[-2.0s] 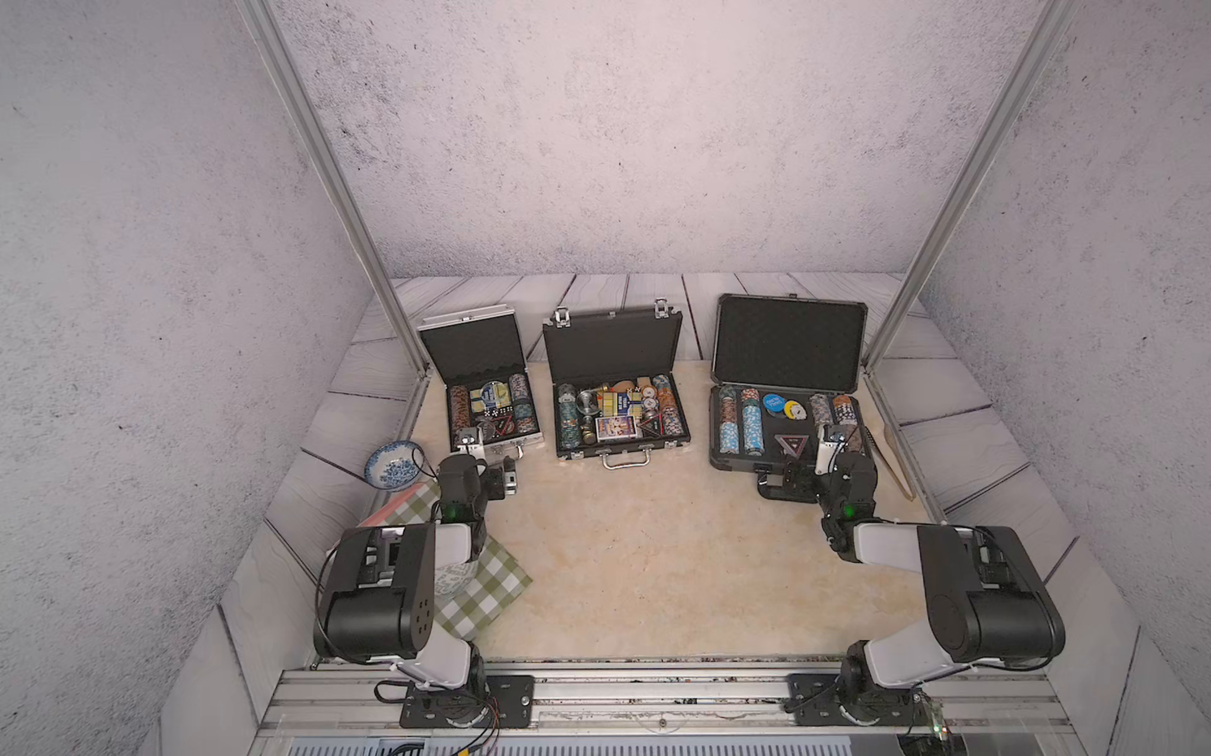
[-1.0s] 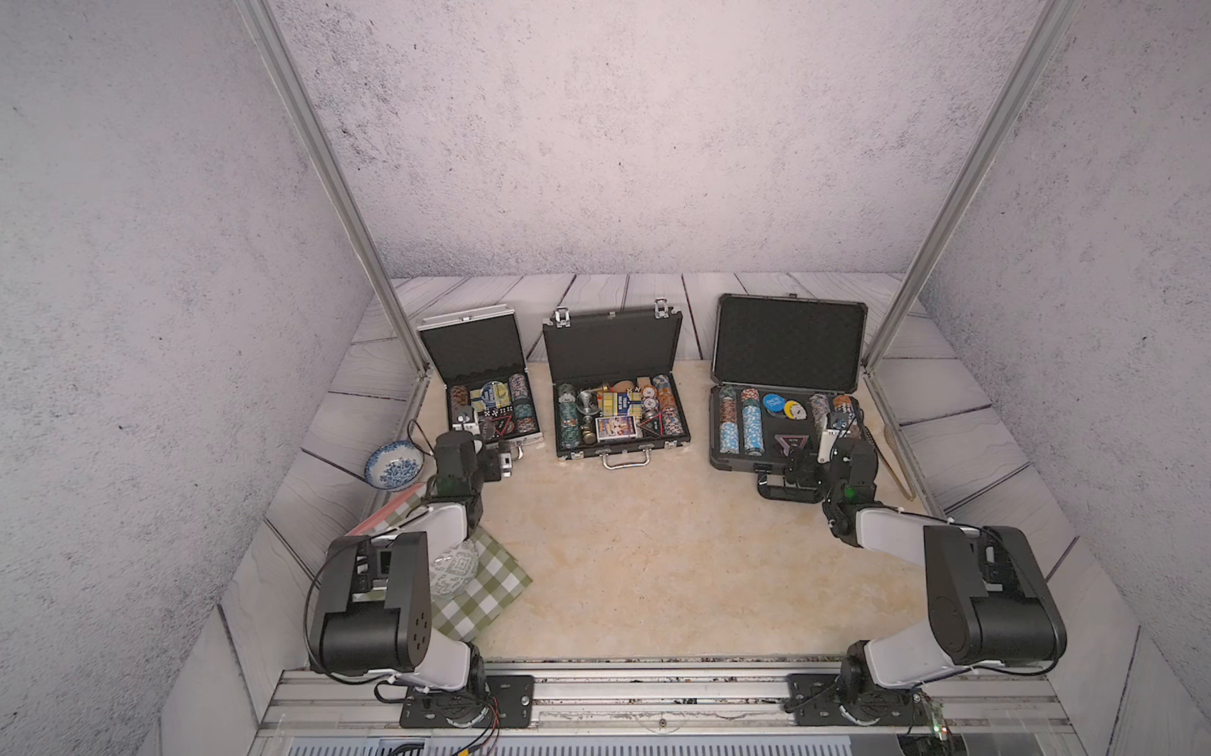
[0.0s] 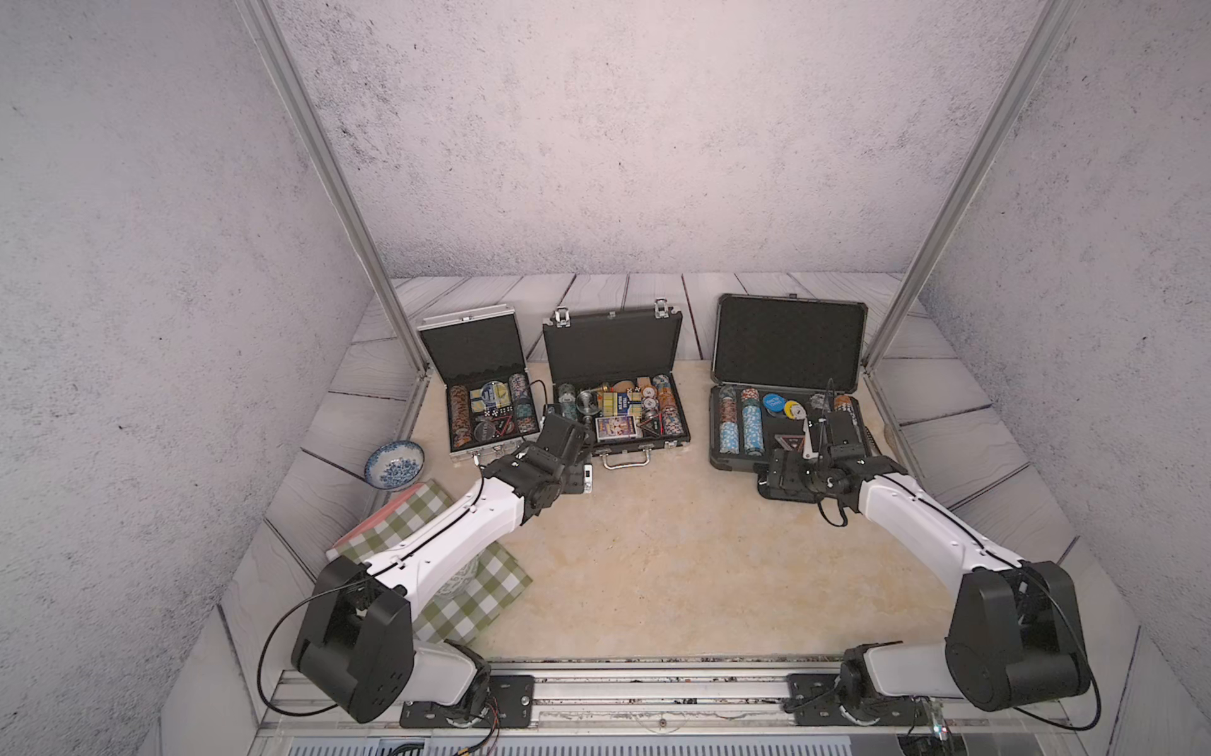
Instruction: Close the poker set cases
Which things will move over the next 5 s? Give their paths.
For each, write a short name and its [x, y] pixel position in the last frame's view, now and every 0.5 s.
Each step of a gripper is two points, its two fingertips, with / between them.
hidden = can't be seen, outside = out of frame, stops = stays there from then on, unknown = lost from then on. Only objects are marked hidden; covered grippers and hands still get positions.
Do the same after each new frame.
robot's left gripper: [540, 467]/[581, 467] [551, 495]/[591, 496] [547, 499]/[588, 499] [543, 502]/[584, 501] [540, 505]/[582, 504] [537, 505]/[579, 504] [534, 500]/[577, 499] [535, 490]/[578, 490] [534, 491]/[577, 491] [539, 487]/[582, 488] [554, 487]/[596, 490]
robot's right gripper: [773, 467]/[819, 477] [752, 462]/[790, 467] [755, 455]/[788, 466] [754, 454]/[777, 481] [770, 448]/[781, 475] [769, 454]/[774, 472] [773, 462]/[774, 467] [773, 464]/[773, 467] [774, 501]/[774, 502] [776, 471]/[793, 492] [776, 468]/[803, 472]

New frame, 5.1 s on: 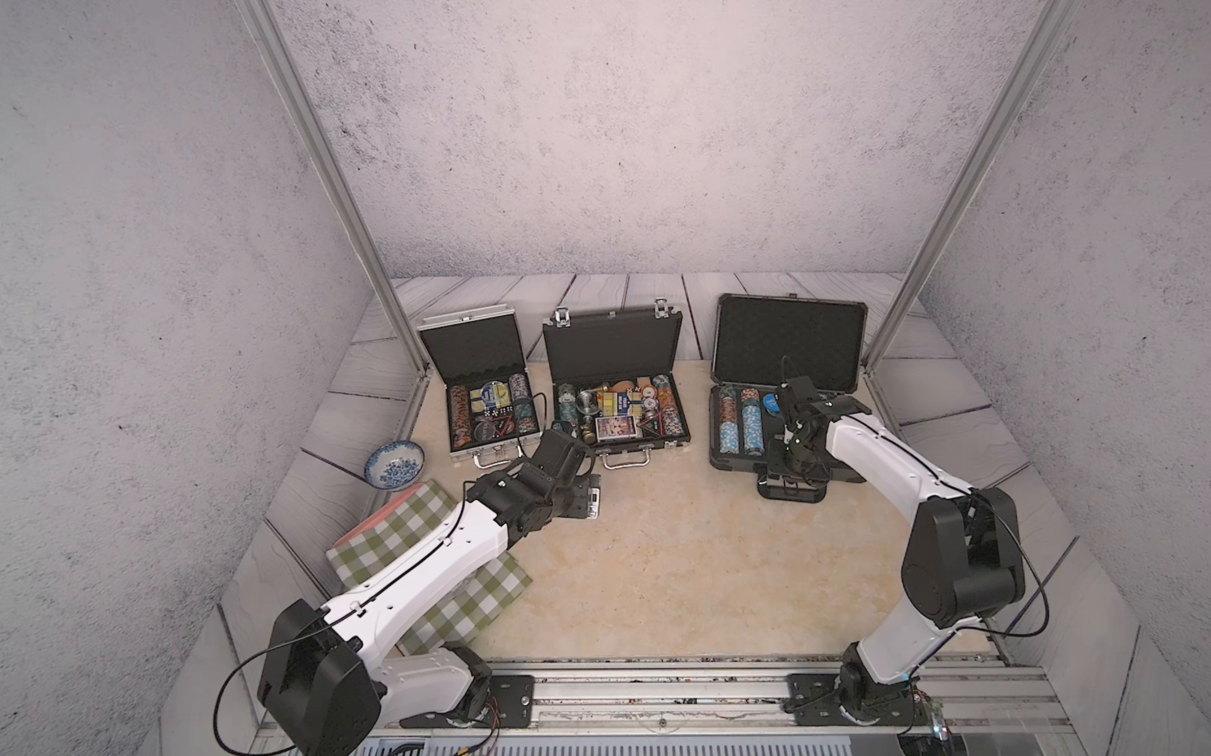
large dark grey poker case: [789, 395] [789, 395] [789, 395] [789, 395] [787, 401] [786, 407] [781, 433] [786, 456] stops
robot's right gripper: [773, 474]/[799, 478] [756, 480]/[781, 485] [752, 474]/[772, 477] [751, 478]/[766, 479] [748, 478]/[764, 480] [749, 488]/[764, 489] [748, 525]/[765, 527] [743, 559]/[761, 562] [731, 540]/[766, 545] [745, 415]/[782, 427] [790, 343]/[819, 365]

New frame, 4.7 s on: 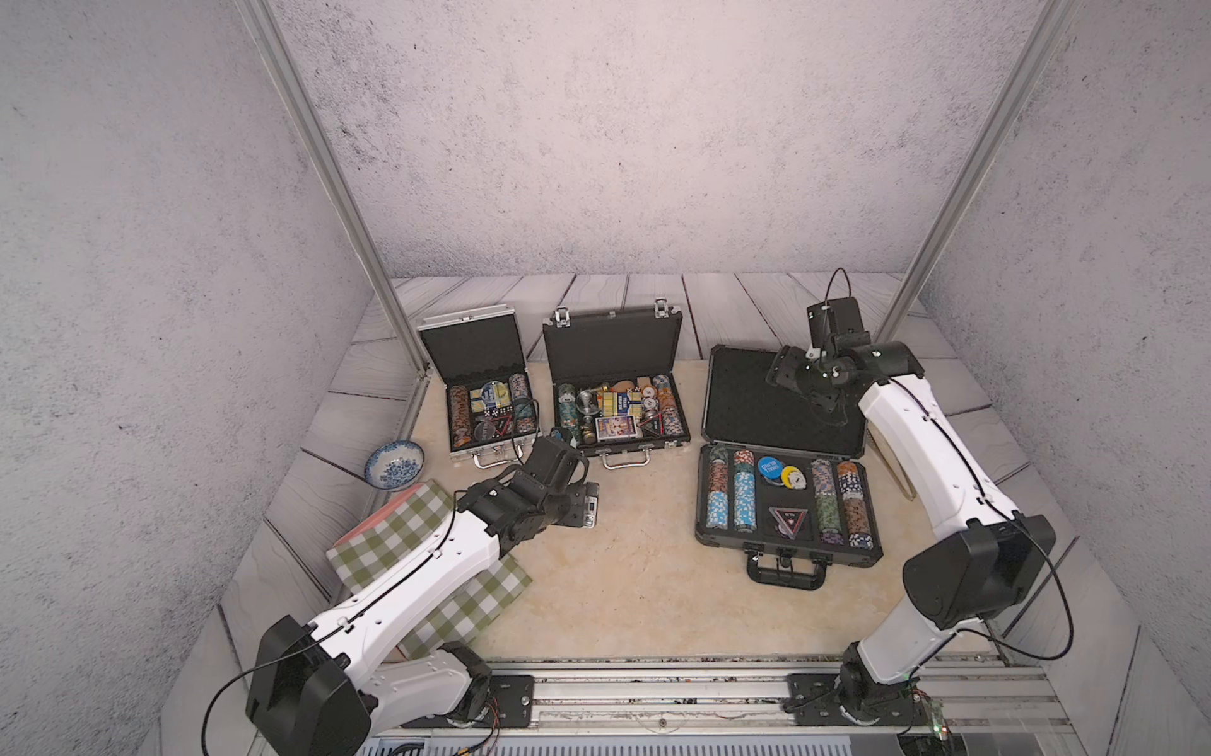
large dark grey poker case: [787, 461] [787, 461] [787, 461] [787, 461] [787, 461] [787, 461] [787, 461] [787, 463] [788, 471] [789, 482] [789, 498]
robot's left gripper: [552, 495]/[594, 499] [556, 500]/[597, 505] [556, 501]/[597, 506] [554, 500]/[595, 505] [553, 497]/[595, 503] [554, 497]/[595, 503] [560, 503]/[600, 509] [594, 496]/[631, 502] [633, 484]/[669, 490] [676, 482]/[694, 483] [704, 476]/[716, 473]
robot's right gripper: [770, 373]/[803, 390] [801, 339]/[825, 364] [817, 337]/[830, 367] [814, 334]/[824, 363] [816, 340]/[822, 359] [818, 351]/[819, 358] [821, 350]/[823, 356] [833, 356]/[834, 362] [844, 376]/[845, 383] [851, 418]/[853, 425] [848, 464]/[858, 481]

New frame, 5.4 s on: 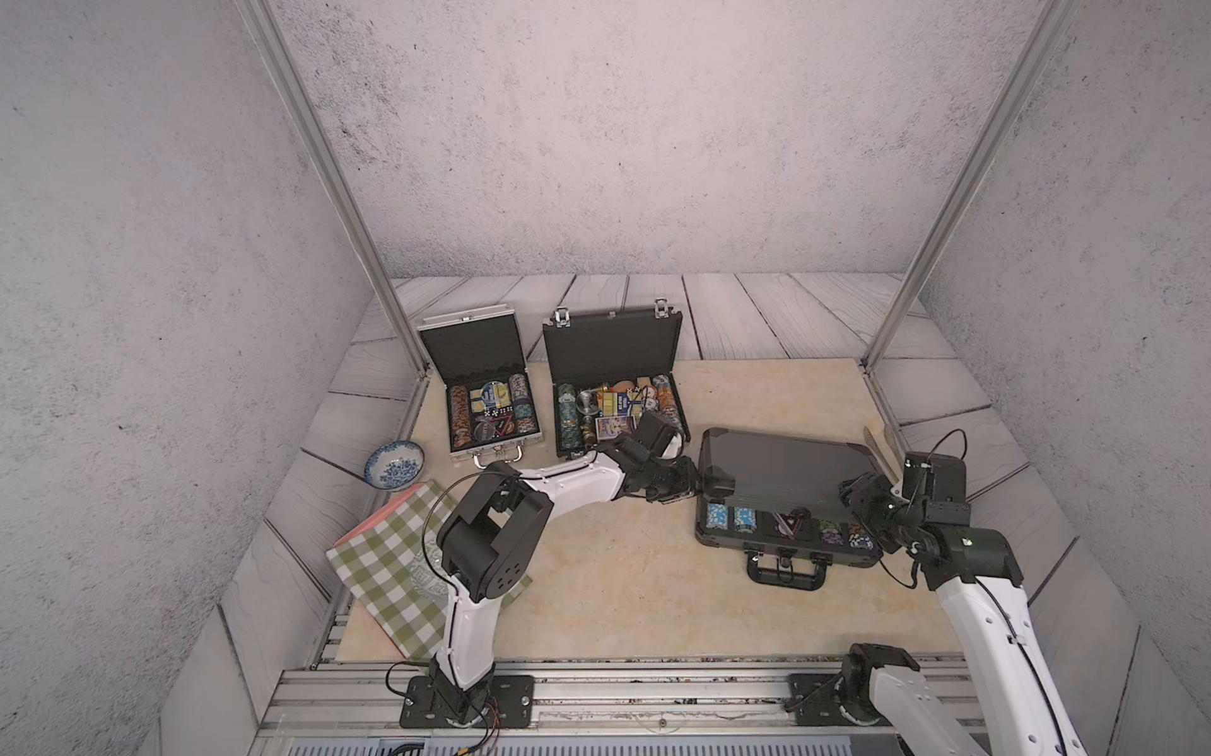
robot's left gripper: [696, 491]/[708, 488] [687, 495]/[700, 492] [655, 486]/[669, 487] [694, 504]/[717, 512] [704, 490]/[725, 501] [704, 493]/[718, 500] stops
robot's right gripper: [842, 485]/[861, 509] [829, 470]/[851, 492] [789, 505]/[804, 512] [790, 506]/[802, 511] [787, 503]/[800, 509] [778, 497]/[799, 507] [787, 560]/[814, 572] [778, 589]/[803, 603] [781, 579]/[795, 590] [786, 563]/[798, 573] [779, 563]/[791, 570]

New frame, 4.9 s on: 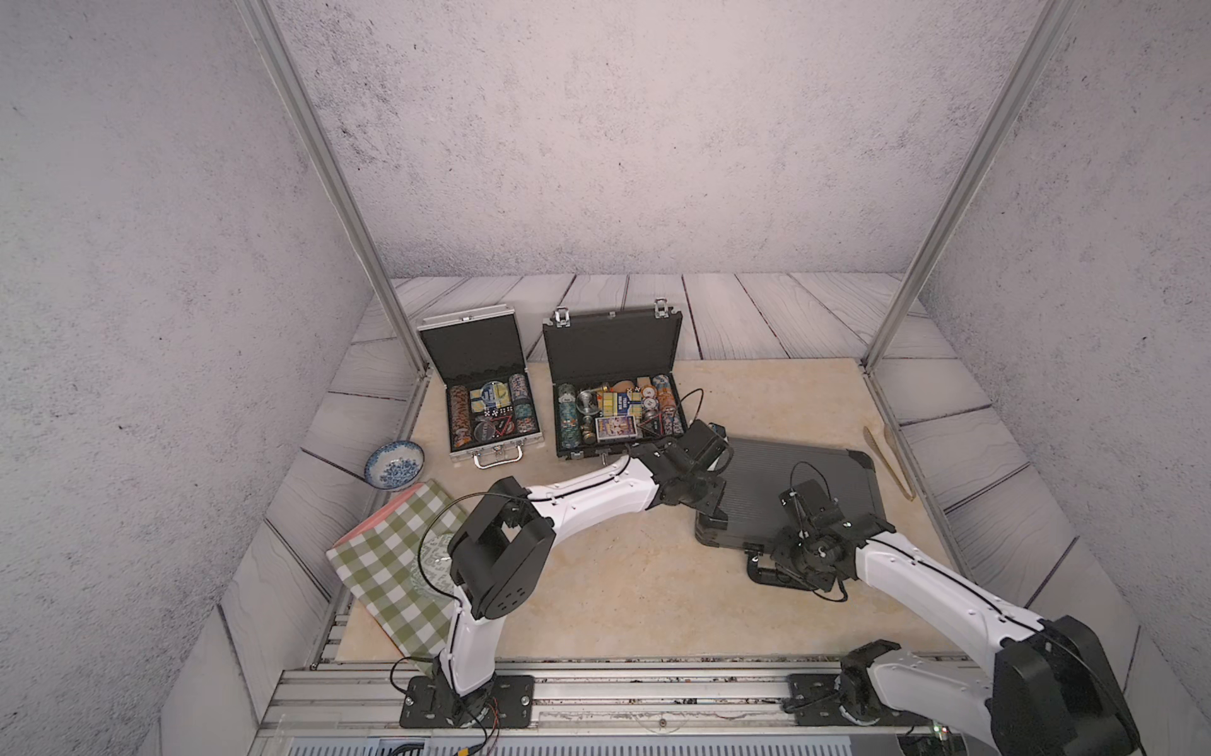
robot's right gripper: [780, 563]/[791, 571] [776, 520]/[804, 530] [846, 481]/[889, 503] [848, 483]/[887, 511] [840, 471]/[869, 495] [833, 469]/[866, 487] [830, 469]/[864, 486] [825, 462]/[861, 475] [766, 455]/[800, 463] [805, 421]/[839, 432] [845, 444]/[879, 461]

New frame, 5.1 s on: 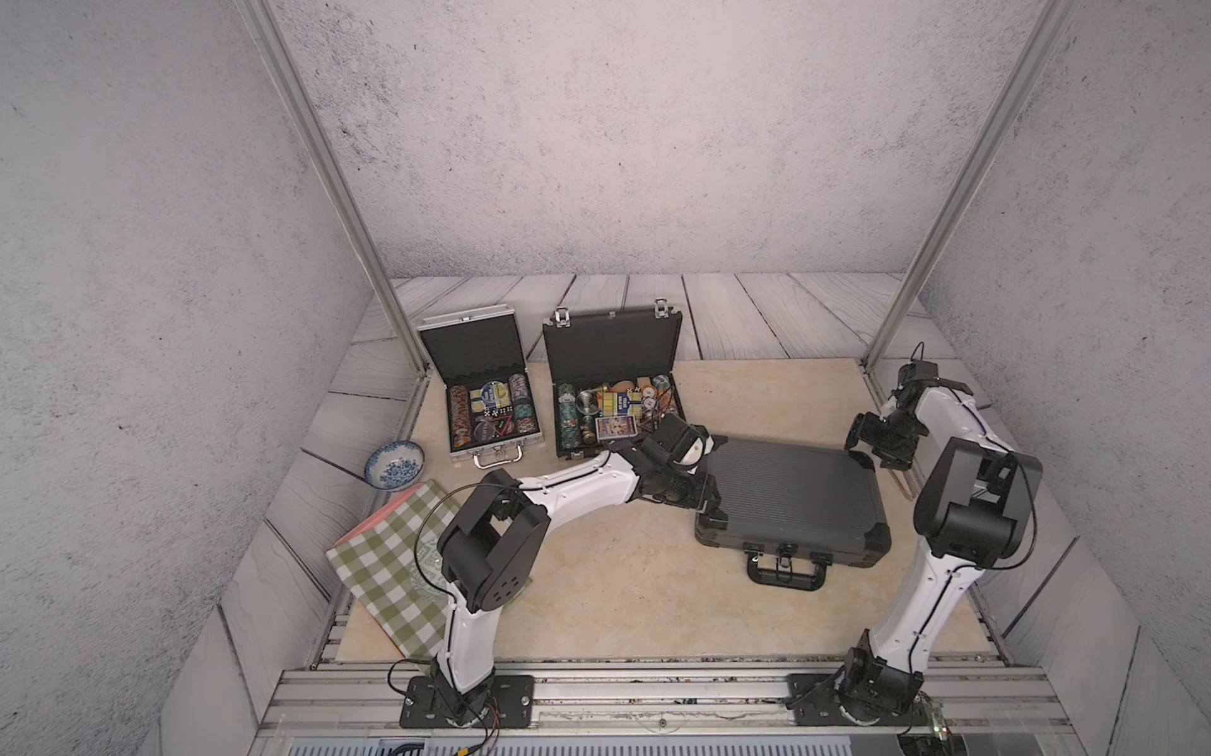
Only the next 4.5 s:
large dark grey poker case: [791, 505] [791, 505] [791, 505] [791, 505] [785, 508] [767, 515] [746, 522] [727, 528] [715, 531] [715, 531]
robot's left gripper: [700, 499]/[719, 503] [693, 489]/[722, 494] [703, 486]/[724, 487] [702, 487]/[721, 488] [702, 492]/[721, 493] [682, 507]/[702, 508] [660, 519]/[682, 519] [629, 530]/[651, 527] stops
robot's right gripper: [844, 446]/[877, 463] [831, 447]/[855, 463] [832, 447]/[852, 462] [830, 446]/[851, 460] [828, 445]/[850, 457] [801, 446]/[823, 457] [779, 449]/[801, 459] [746, 452]/[768, 460] [746, 456]/[776, 467] [746, 489]/[773, 493]

